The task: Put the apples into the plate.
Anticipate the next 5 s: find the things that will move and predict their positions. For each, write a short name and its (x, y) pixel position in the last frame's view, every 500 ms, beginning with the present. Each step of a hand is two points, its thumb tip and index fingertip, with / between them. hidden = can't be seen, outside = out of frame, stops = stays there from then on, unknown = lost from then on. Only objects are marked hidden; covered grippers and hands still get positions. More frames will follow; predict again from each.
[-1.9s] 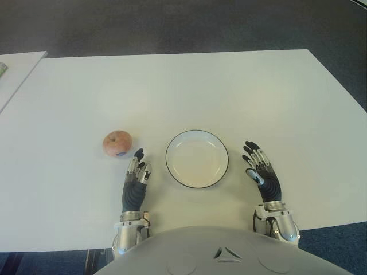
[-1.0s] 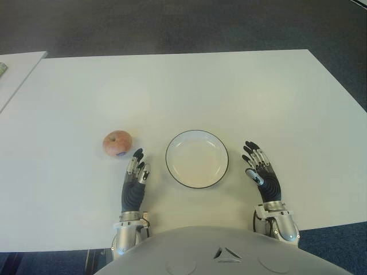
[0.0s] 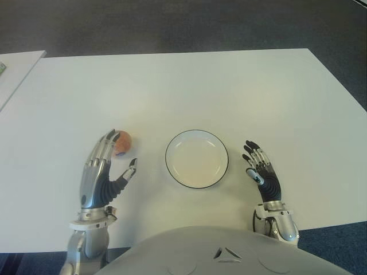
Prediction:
left robot hand: (136, 159)/(119, 133) (129, 152)/(115, 120) (121, 146)/(112, 109) (118, 146)/(115, 113) (119, 147)/(118, 114) (122, 151)/(121, 119) (126, 156)/(125, 124) (129, 157)/(127, 128) (130, 156)/(125, 128) (131, 154)/(123, 129) (132, 154)/(123, 129)

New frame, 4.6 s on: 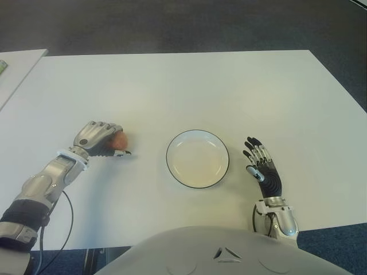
red apple: (114, 141) (115, 141) (117, 140) (120, 134) (125, 119) (158, 117) (190, 125) (201, 137) (205, 145) (201, 147) (199, 150)
left robot hand: (131, 154)/(122, 129) (133, 154)/(124, 129) (134, 154)/(125, 129) (137, 149)/(128, 122) (144, 137)/(134, 105) (175, 139)/(168, 101) (205, 149)/(203, 108) (214, 161)/(214, 121) (217, 168)/(219, 131) (214, 168)/(214, 134) (211, 171)/(210, 137)

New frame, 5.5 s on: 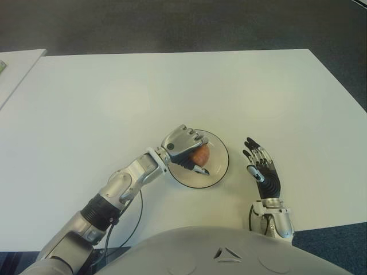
red apple: (196, 155) (196, 159) (196, 158) (195, 160) (195, 162) stops
left robot hand: (209, 175)/(207, 142) (209, 179)/(208, 147) (209, 178)/(207, 146) (208, 180)/(207, 149) (208, 178)/(210, 145) (208, 176)/(214, 140) (206, 169)/(208, 134) (196, 151)/(188, 119) (165, 142)/(154, 120) (147, 150)/(140, 136) (145, 158)/(139, 144)

